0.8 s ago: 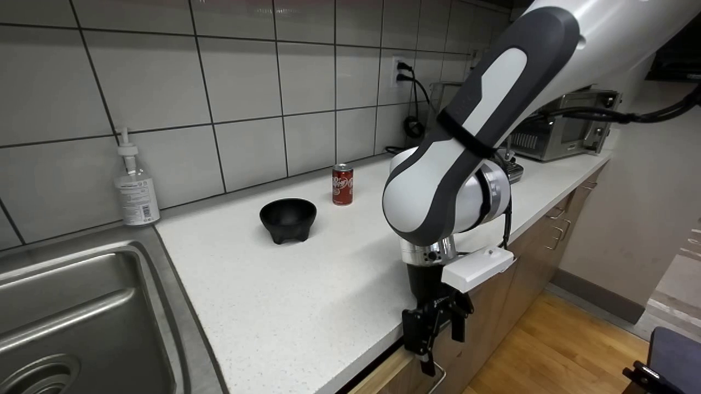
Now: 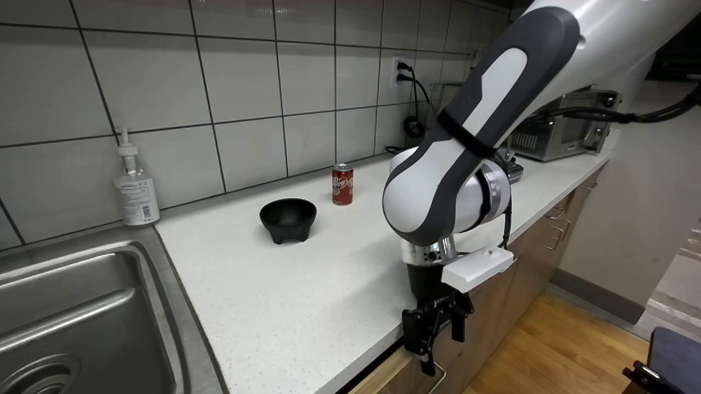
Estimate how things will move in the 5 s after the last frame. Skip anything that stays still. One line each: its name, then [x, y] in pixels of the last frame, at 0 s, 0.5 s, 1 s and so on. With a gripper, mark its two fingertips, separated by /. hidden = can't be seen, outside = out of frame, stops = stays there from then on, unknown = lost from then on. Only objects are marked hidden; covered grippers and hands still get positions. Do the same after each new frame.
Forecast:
gripper: [459, 346]/[432, 373] [460, 344]/[442, 381] [454, 345]/[438, 388] [451, 344]/[432, 385] [451, 341]/[428, 381] [451, 340]/[426, 379] [451, 340]/[426, 379] [451, 340]/[426, 379] [451, 341]/[425, 380] [448, 343]/[419, 380] [450, 344]/[420, 381]

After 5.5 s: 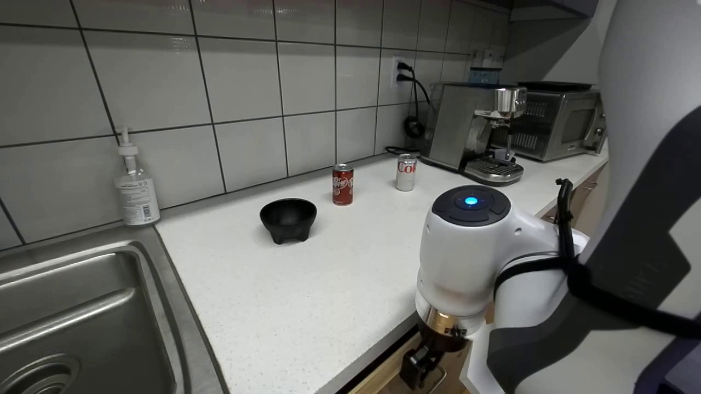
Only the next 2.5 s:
gripper: [450, 345]/[420, 381] [449, 335]/[418, 372] [452, 318]/[422, 356] [447, 302]/[418, 340] [444, 277]/[414, 314] [445, 273]/[415, 309]

